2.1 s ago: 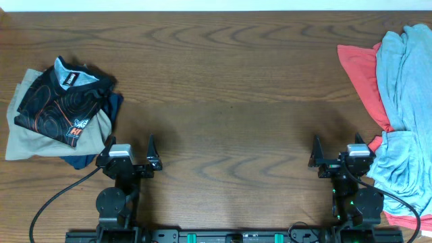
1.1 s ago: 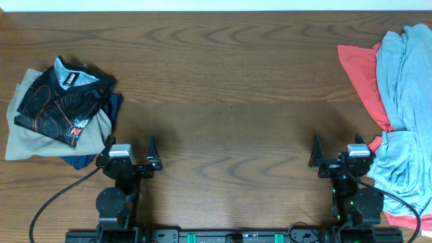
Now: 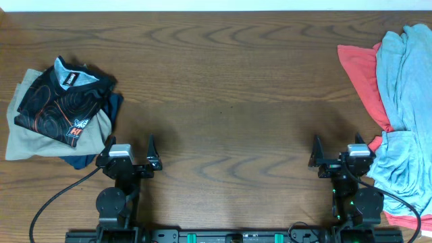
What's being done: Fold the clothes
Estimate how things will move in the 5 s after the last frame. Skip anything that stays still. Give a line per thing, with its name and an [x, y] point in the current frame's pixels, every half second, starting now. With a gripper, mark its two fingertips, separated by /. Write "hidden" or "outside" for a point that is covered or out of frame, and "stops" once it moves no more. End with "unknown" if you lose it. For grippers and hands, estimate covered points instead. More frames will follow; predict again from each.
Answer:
light blue t-shirt: [408, 118] [408, 118] [408, 118] [408, 118] [408, 118] [407, 117] [405, 115] [392, 113] [375, 111] stops
red shirt: [395, 125] [395, 125] [395, 125] [395, 125] [395, 125] [395, 125] [394, 123] [386, 117] [374, 113] stops
robot's left gripper: [116, 138]/[151, 137] [116, 139]/[152, 138] [114, 124]/[150, 122] [123, 123]/[158, 122] [123, 122]/[158, 121] [123, 122]/[158, 120] [123, 117]/[158, 116] [123, 118]/[158, 116] [123, 118]/[158, 115] [123, 115]/[158, 113] [156, 107]/[187, 106]
robot's right gripper: [317, 136]/[354, 134] [313, 139]/[348, 137] [314, 137]/[350, 138] [322, 122]/[357, 126] [387, 122]/[416, 142] [395, 135]/[410, 148] [431, 103]/[431, 103] [380, 70]/[381, 70] [324, 83]/[325, 83] [348, 106]/[373, 112] [379, 125]/[410, 143]

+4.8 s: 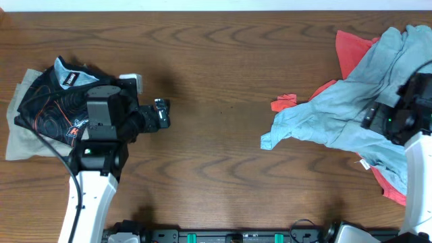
light blue t-shirt: [373, 109] [373, 109] [373, 109] [375, 109] [380, 105] [364, 95] [308, 93] [268, 94] stops
robot's left gripper: [137, 104]/[170, 102] [200, 118]/[228, 124] [256, 136]/[279, 152] [280, 142]/[280, 142] [315, 85]/[316, 86] [291, 37]/[292, 38] [175, 10]/[176, 10] [139, 54]/[171, 47] [205, 123]/[234, 119] [233, 154]/[252, 153] [219, 145]/[219, 145]
robot's right gripper: [370, 119]/[400, 133] [381, 127]/[411, 147] [380, 128]/[409, 148] [378, 128]/[407, 148] [369, 128]/[397, 147] [335, 128]/[361, 139] [350, 130]/[382, 144] [354, 126]/[387, 141] stops

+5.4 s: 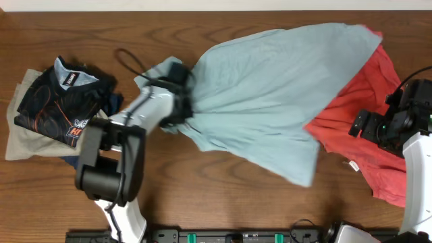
light blue t-shirt: [265, 93] [260, 92] [255, 91] [251, 90] [251, 90] [248, 90] [224, 88] [220, 89] [225, 90] [229, 91] [231, 92]
red shirt: [370, 117] [369, 117] [368, 117] [368, 117] [368, 117] [368, 117] [362, 114] [362, 114] [372, 115] [383, 116] [388, 118]
robot's left gripper: [175, 117]/[175, 117] [136, 91]/[137, 90] [184, 130]/[211, 118] [224, 160]/[253, 151] [241, 147]/[250, 145] [233, 146]/[233, 146] [154, 128]/[155, 127] [162, 127]/[163, 127] [166, 128]/[167, 128] stops
robot's right gripper: [353, 127]/[387, 143] [353, 127]/[387, 142] [353, 127]/[387, 143] [353, 128]/[387, 143] [353, 128]/[387, 143] [353, 128]/[387, 143] [351, 131]/[369, 140] [314, 114]/[314, 114] [317, 120]/[317, 120] [396, 158]/[400, 161] [378, 92]/[384, 96]

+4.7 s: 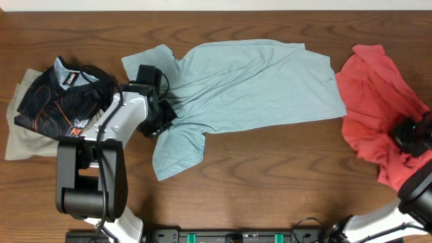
light blue t-shirt: [231, 92] [231, 92] [231, 92] [231, 92] [231, 92] [231, 92] [231, 94] [232, 96] [233, 99] [254, 85] [257, 85]
red shirt: [387, 116] [389, 120] [391, 125] [392, 130] [399, 141] [403, 147] stops
robot's left gripper: [167, 127]/[167, 127] [167, 126]/[167, 126] [167, 126]/[167, 126] [167, 126]/[167, 126] [167, 126]/[167, 126] [167, 126]/[167, 126] [166, 129]/[167, 128] [166, 129]/[167, 128] [168, 129]/[168, 129] [148, 74]/[148, 73] [97, 50]/[98, 50]
robot's right gripper: [392, 138]/[397, 144] [358, 89]/[364, 92] [346, 96]/[352, 97] [403, 128]/[412, 134] [419, 113]/[430, 125] [348, 108]/[364, 117] [329, 115]/[343, 123] [336, 109]/[336, 109] [348, 119]/[348, 119] [399, 82]/[399, 82] outside

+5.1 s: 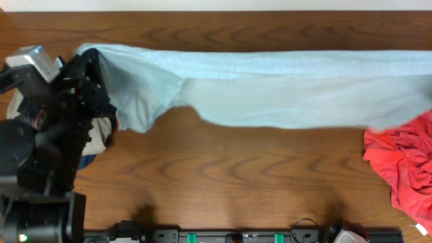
light blue t-shirt: [257, 86] [265, 85] [261, 41] [260, 44] [260, 77] [259, 105] [256, 107] [259, 86] [265, 88] [265, 86] [272, 39]
robot's left gripper: [93, 49]/[94, 49] [122, 26]/[122, 26] outside outside [157, 90]/[157, 90] [164, 156]/[164, 155] [157, 149]/[158, 149] [143, 79]/[144, 79] [102, 42]/[104, 42] [123, 4]/[124, 4] outside
robot's right gripper: outside outside outside [420, 18]/[420, 18] [392, 107]/[392, 107] [370, 161]/[370, 161] [377, 153]/[377, 153] [409, 93]/[409, 93] outside outside outside

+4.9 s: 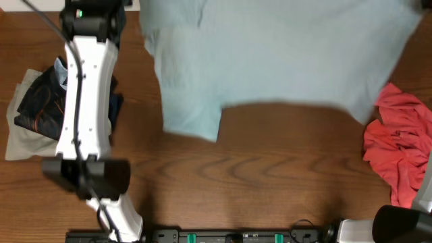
light blue t-shirt: [270, 49] [280, 3] [271, 37] [262, 71] [253, 105] [250, 97] [249, 93] stops
robot's left gripper: outside outside [150, 76]/[151, 76] [164, 139]/[164, 139] [154, 156]/[154, 156] [156, 129]/[156, 129] [162, 100]/[163, 100] [166, 91]/[167, 91] [160, 97]/[172, 93] [168, 117]/[182, 115] [180, 138]/[197, 138]
robot's right gripper: outside outside [400, 93]/[400, 93] [372, 152]/[372, 152] [377, 160]/[377, 160] [374, 146]/[374, 146] [368, 121]/[368, 122] [366, 109]/[367, 110] [352, 110]/[363, 116] [343, 131]/[353, 137] [341, 134]/[352, 140]

